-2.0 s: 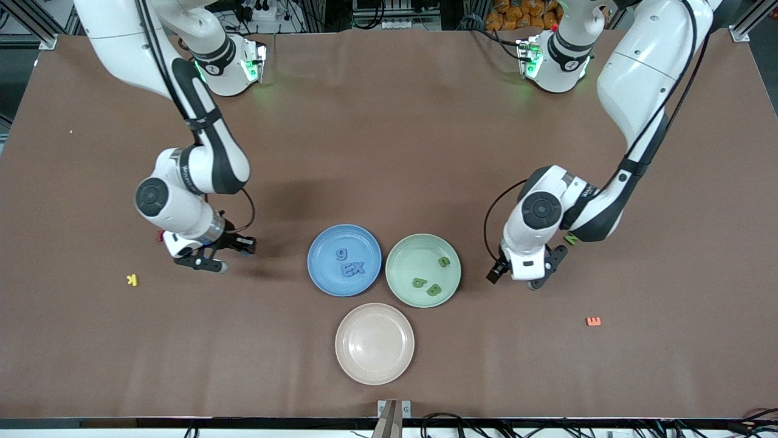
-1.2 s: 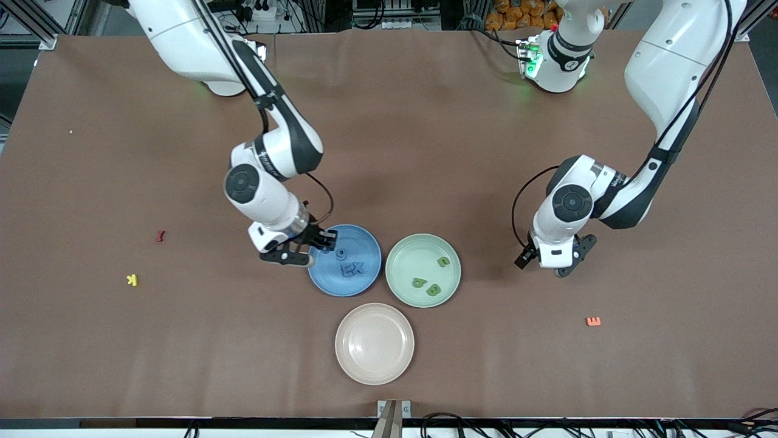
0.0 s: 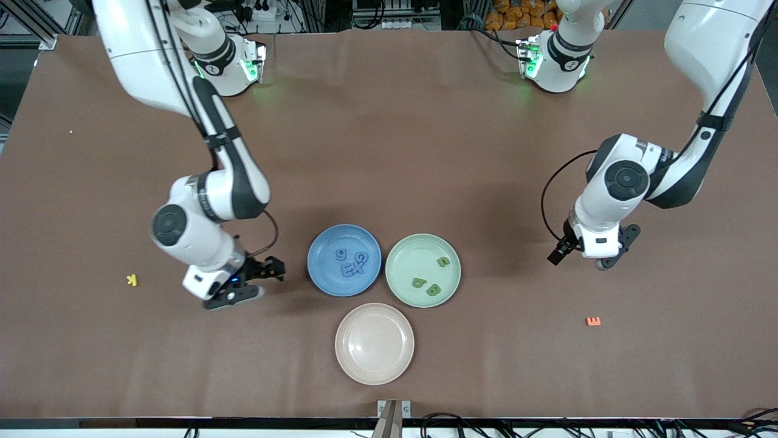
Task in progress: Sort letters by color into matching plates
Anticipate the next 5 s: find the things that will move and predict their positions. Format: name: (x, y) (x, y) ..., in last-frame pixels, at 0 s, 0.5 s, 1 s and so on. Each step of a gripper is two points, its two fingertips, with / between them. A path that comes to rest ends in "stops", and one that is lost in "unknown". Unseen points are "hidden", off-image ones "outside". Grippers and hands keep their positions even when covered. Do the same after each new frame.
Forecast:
robot's left gripper: (555, 259)/(575, 235) (567, 256)/(586, 231) (570, 239)/(588, 215) (567, 237)/(585, 214) (564, 245)/(581, 222) (562, 249)/(579, 226) (567, 247)/(576, 235) (568, 251)/(573, 243) (530, 264)/(537, 256) (471, 255)/(479, 248) (439, 260)/(447, 252)
robot's right gripper: (246, 288)/(279, 279) (169, 299)/(203, 285) (108, 276)/(145, 261) (67, 221)/(111, 215) (59, 183)/(106, 187) (50, 179)/(98, 186) (44, 179)/(93, 187) (46, 180)/(94, 188) stops

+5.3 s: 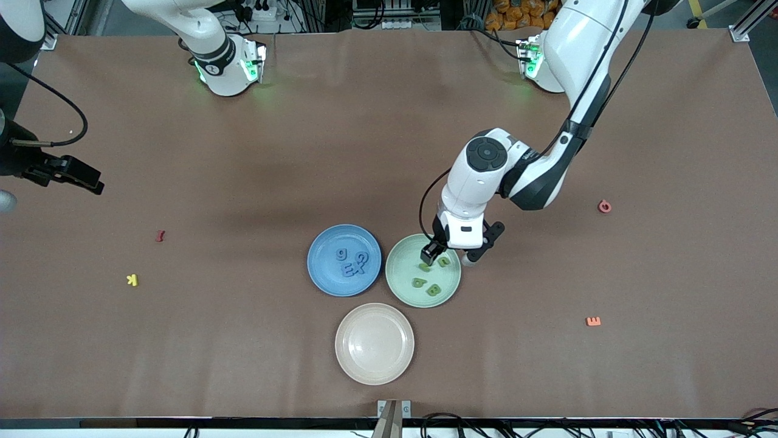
robot's left gripper: (428, 262)/(440, 250) (464, 263)/(491, 242) (526, 256)/(559, 238) (567, 248)/(601, 230) (595, 227)/(633, 213) (586, 195)/(624, 183) (595, 194)/(632, 182) (630, 173)/(675, 166) (656, 157)/(706, 151) (664, 153)/(716, 150) (660, 154)/(713, 151)

